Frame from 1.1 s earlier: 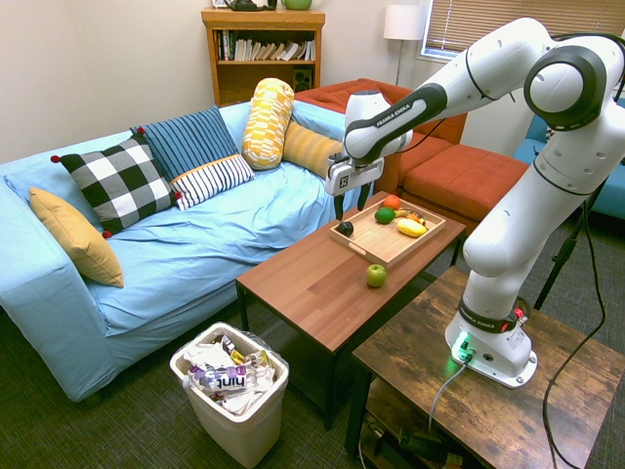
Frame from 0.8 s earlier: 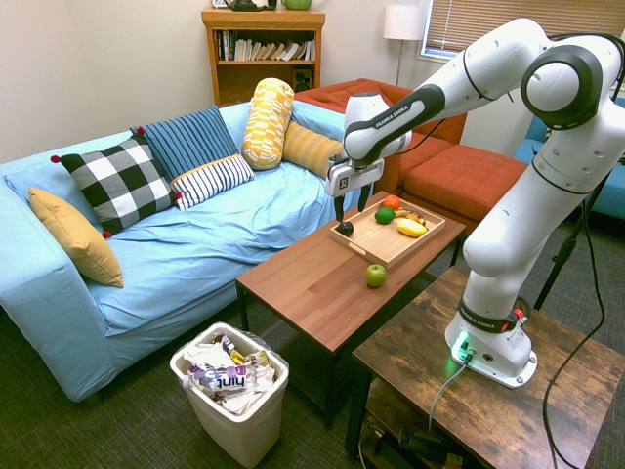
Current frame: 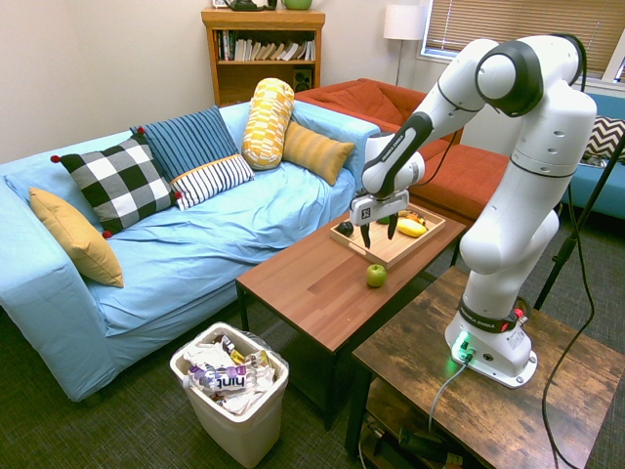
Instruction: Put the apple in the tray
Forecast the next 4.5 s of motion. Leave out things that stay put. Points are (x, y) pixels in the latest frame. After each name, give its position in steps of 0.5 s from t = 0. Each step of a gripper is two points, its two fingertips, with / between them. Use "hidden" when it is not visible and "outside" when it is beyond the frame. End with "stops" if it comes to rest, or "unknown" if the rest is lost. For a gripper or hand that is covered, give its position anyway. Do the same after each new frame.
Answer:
green apple: (376, 276) (376, 276) (376, 276) (376, 275) (376, 270) (374, 240) (385, 220) (389, 226) (389, 233) (389, 234)
robot gripper: (368, 247)/(390, 239) (368, 259)/(389, 251) (367, 271)/(389, 263) (368, 280)/(389, 273) (368, 276)/(386, 270) (366, 246)/(383, 241) (377, 224)/(395, 222) (381, 231)/(399, 229) (381, 237)/(399, 235) (381, 237)/(399, 235)

